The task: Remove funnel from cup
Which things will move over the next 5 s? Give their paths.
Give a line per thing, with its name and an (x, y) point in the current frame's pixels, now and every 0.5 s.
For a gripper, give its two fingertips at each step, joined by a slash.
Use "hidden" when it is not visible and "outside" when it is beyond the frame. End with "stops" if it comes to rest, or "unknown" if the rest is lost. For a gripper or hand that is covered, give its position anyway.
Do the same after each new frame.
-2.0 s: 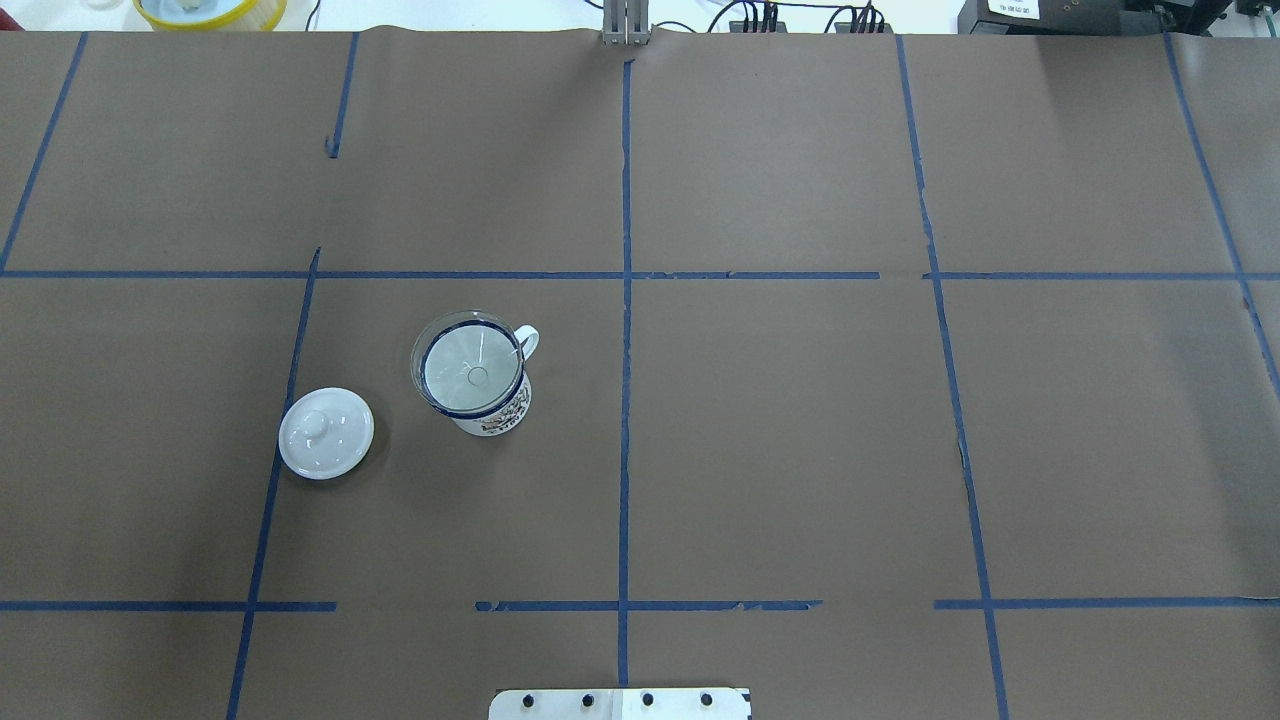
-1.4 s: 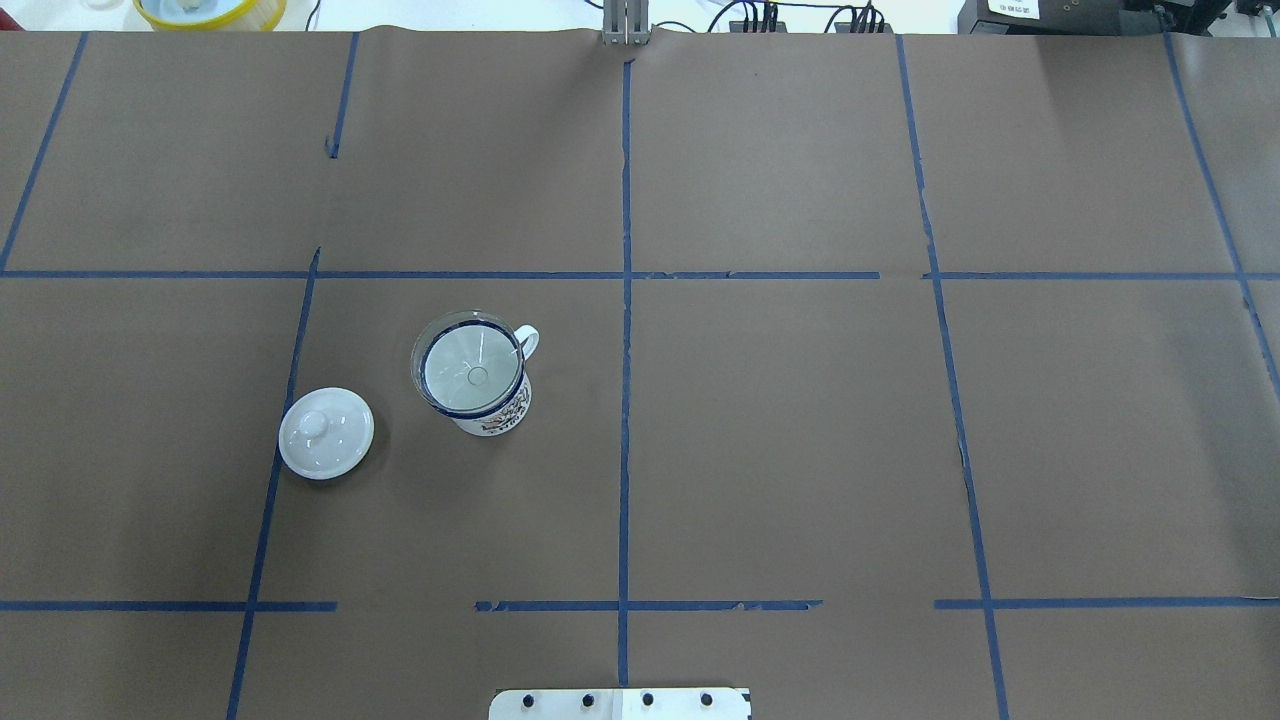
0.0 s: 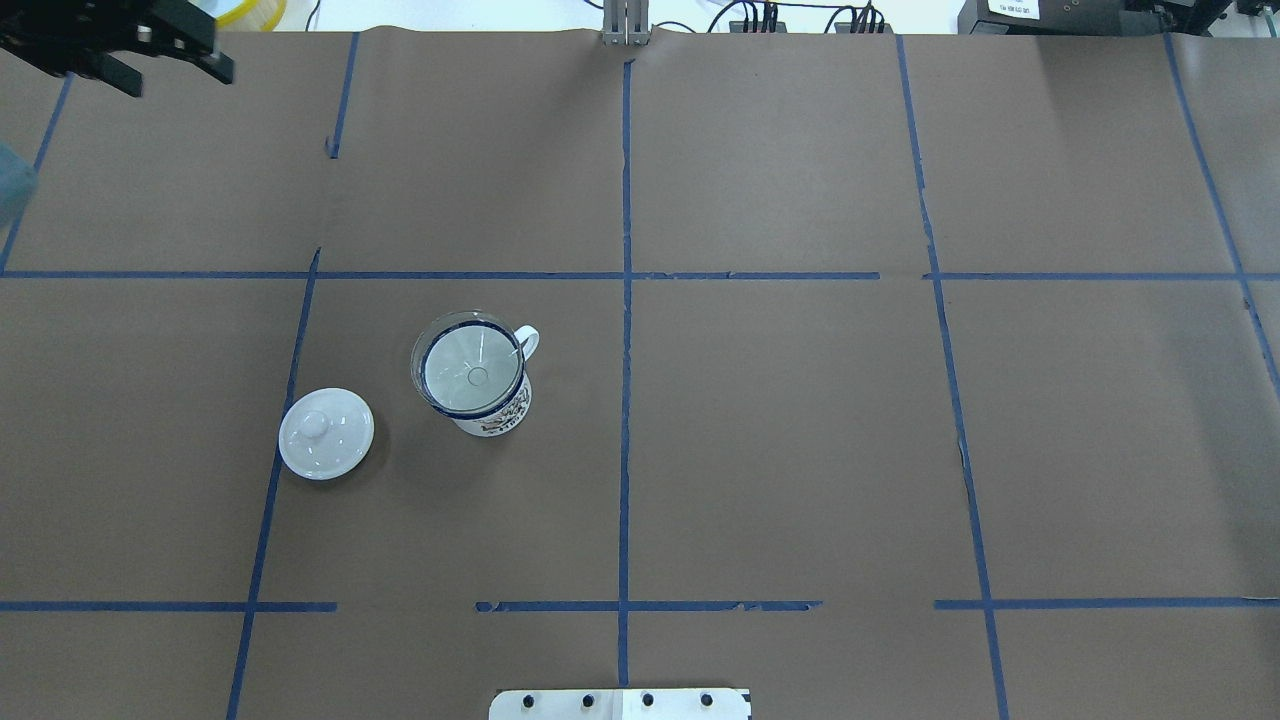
clear funnel: (470, 366) (470, 366) (470, 366) (470, 366) (470, 366) (470, 366) (464, 333) (441, 216) (418, 100) (401, 92) (396, 132)
robot's left gripper: (199, 113)/(284, 97) (397, 250)/(481, 222) (465, 322)/(544, 295) (474, 350)/(552, 326) (476, 358)/(550, 337) (509, 353)/(522, 349) (505, 344)/(508, 343) (471, 204)/(475, 203) (445, 51)/(447, 48) (402, 37)/(402, 34) (389, 82)/(389, 80)

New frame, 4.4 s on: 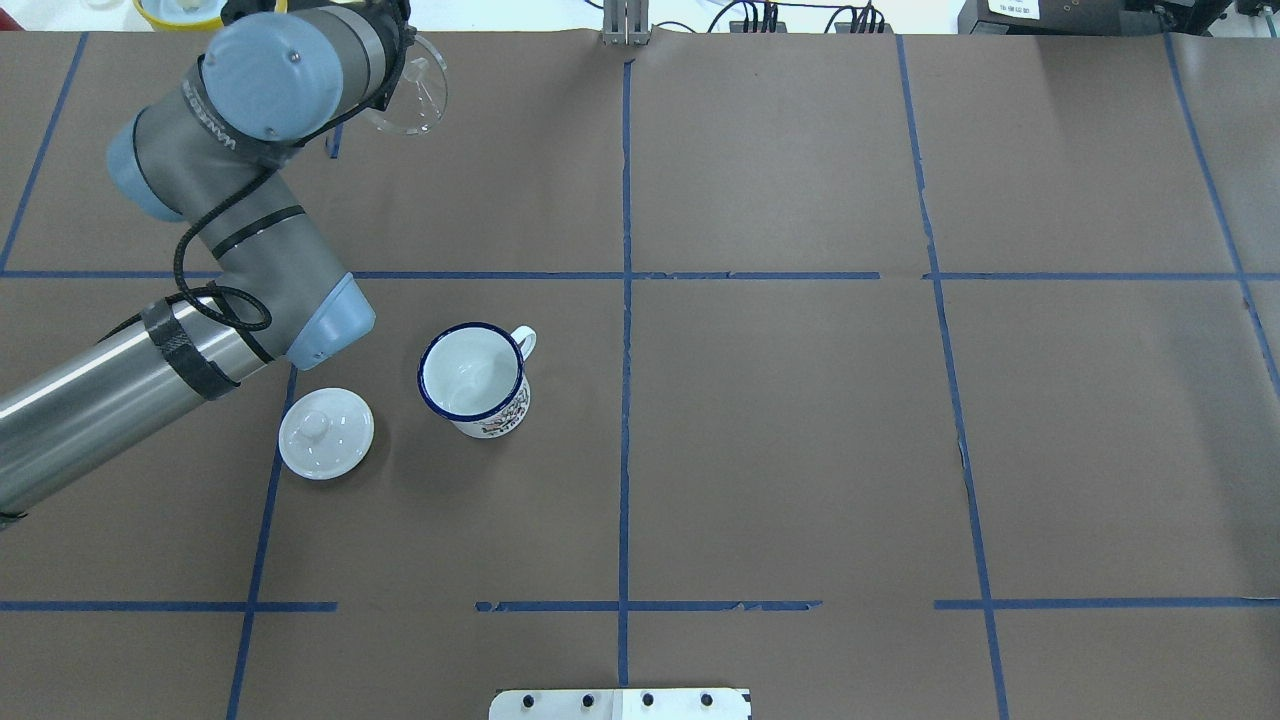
clear funnel: (402, 86) (397, 126) (394, 139) (391, 146) (388, 154) stops
robot's left gripper: (408, 33)/(408, 30) (389, 76)/(389, 74) (393, 103)/(393, 100) (392, 120)/(398, 86) (377, 136)/(416, 76) (270, 224)/(347, 197) (255, 333)/(345, 324) (285, 387)/(366, 383) (258, 421)/(334, 420) (272, 431)/(348, 430) (293, 431)/(369, 429)

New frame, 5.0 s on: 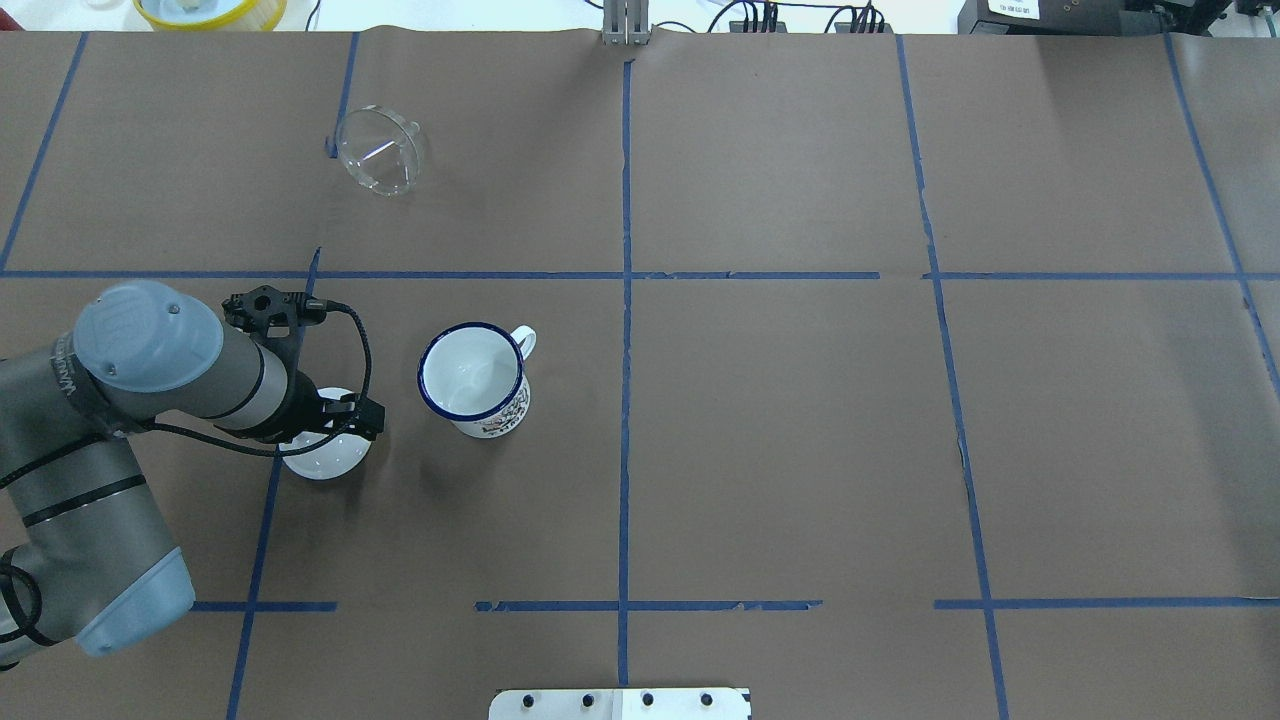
robot's left gripper: (293, 431)/(369, 429) (288, 430)/(363, 428) (280, 433)/(352, 431) (282, 434)/(348, 432) (292, 433)/(347, 432) (287, 424)/(343, 422) (282, 416)/(339, 413) (288, 415)/(344, 412) (287, 415)/(344, 412) (295, 415)/(336, 413) (298, 417)/(326, 416)

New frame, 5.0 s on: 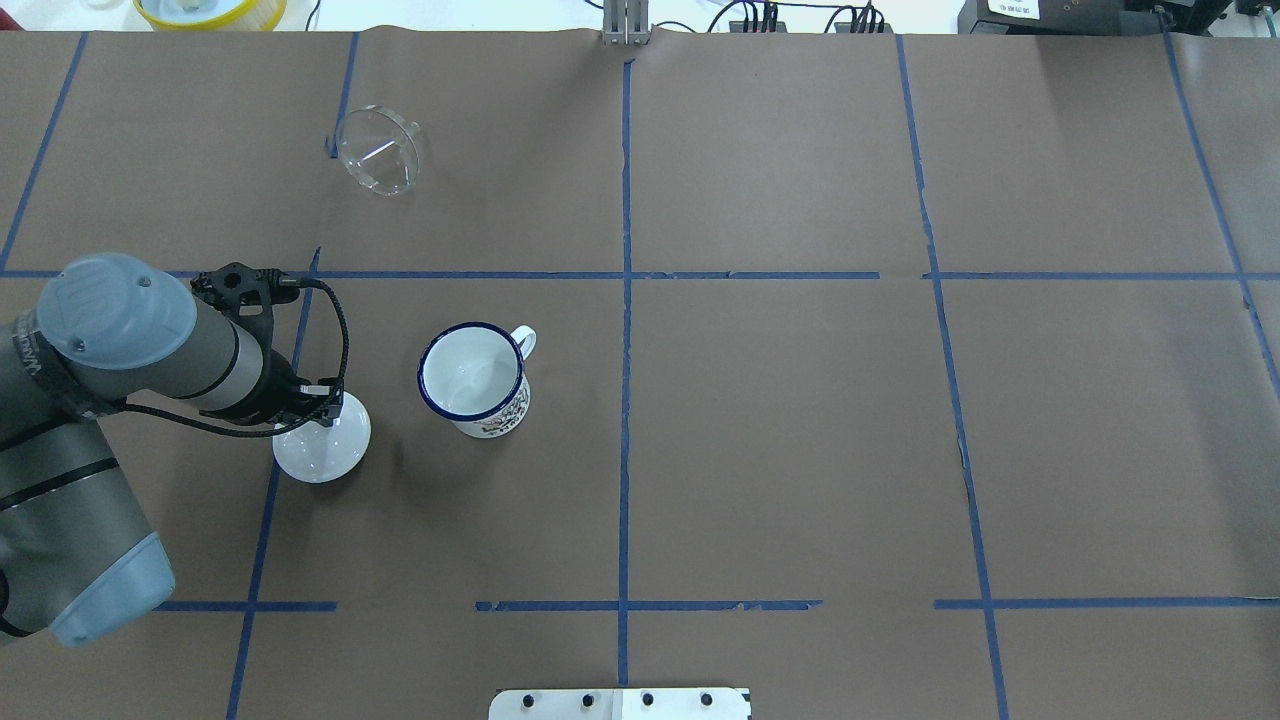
white lid with knob: (322, 436) (320, 429) (346, 364) (426, 339) (452, 348) (463, 367) stops
robot's left gripper: (298, 417)/(326, 416) (296, 402)/(326, 400) (338, 335)/(370, 331) (410, 314)/(442, 309) (430, 331)/(461, 325) (438, 346)/(469, 341) (439, 348)/(469, 343) (438, 348)/(469, 343) (444, 346)/(474, 340) (430, 346)/(479, 336) (366, 308)/(454, 292)

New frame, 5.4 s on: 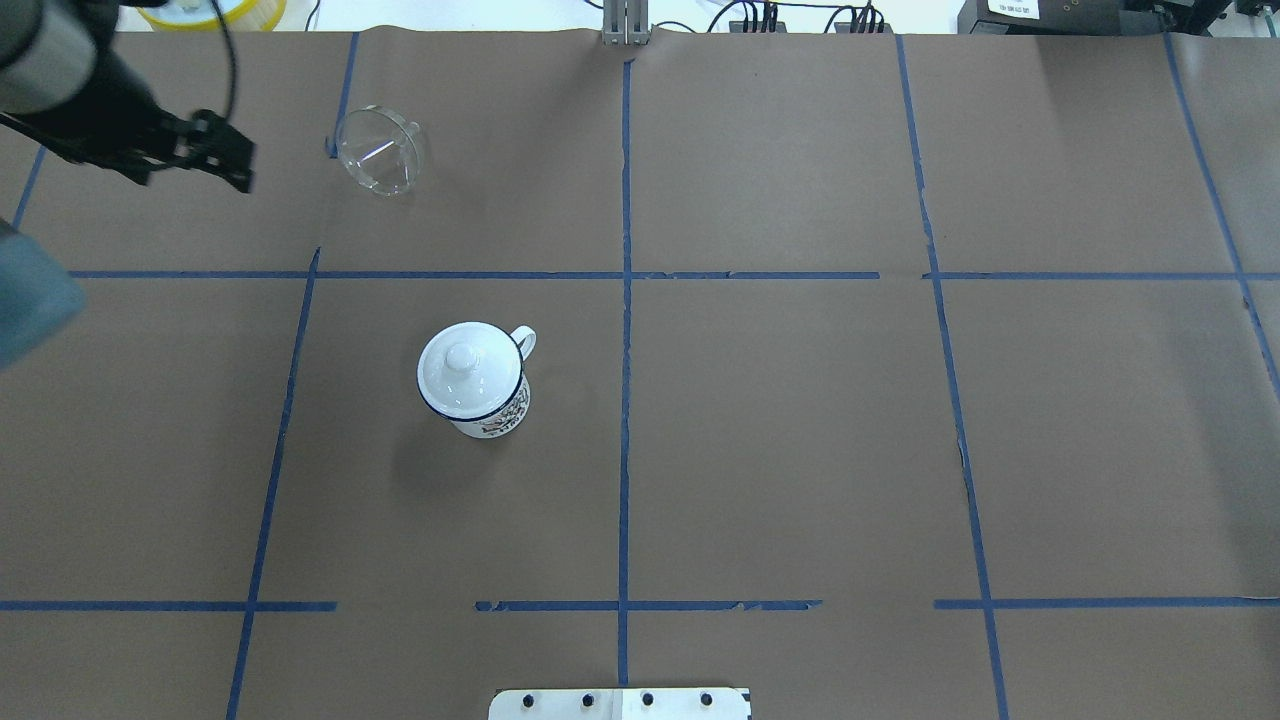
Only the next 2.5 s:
robot's left gripper: (141, 172)/(236, 182) outside outside outside stops

